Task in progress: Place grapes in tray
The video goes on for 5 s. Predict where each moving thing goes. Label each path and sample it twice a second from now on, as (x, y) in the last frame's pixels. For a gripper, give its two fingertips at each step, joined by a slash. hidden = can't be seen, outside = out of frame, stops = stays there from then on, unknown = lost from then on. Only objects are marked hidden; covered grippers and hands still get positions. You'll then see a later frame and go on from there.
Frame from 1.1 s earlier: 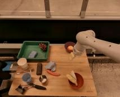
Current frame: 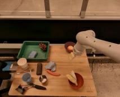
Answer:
robot's right gripper: (70, 60)/(79, 57) (70, 60)/(79, 57) (70, 60)/(79, 57) (69, 60)/(78, 56) (62, 53)/(69, 48) (56, 45)/(63, 40) (53, 42)/(59, 38) (53, 47)/(59, 42) (51, 48)/(57, 43) (47, 47)/(52, 41) (45, 48)/(49, 42)

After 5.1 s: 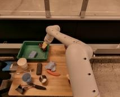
bunch of dark red grapes: (43, 47) (43, 47) (43, 47) (42, 47) (43, 47) (45, 47) (46, 45) (47, 43) (48, 40) (47, 41) (46, 44)
robot's right gripper: (44, 48)/(49, 42) (43, 49)/(47, 43) (42, 50)/(47, 44) (42, 50)/(46, 46) (46, 48)/(46, 47) (48, 46)/(48, 46) (48, 41)/(48, 40) (47, 35)/(48, 35) (50, 35)/(51, 34) (50, 37)/(51, 36) (47, 40)/(48, 40)

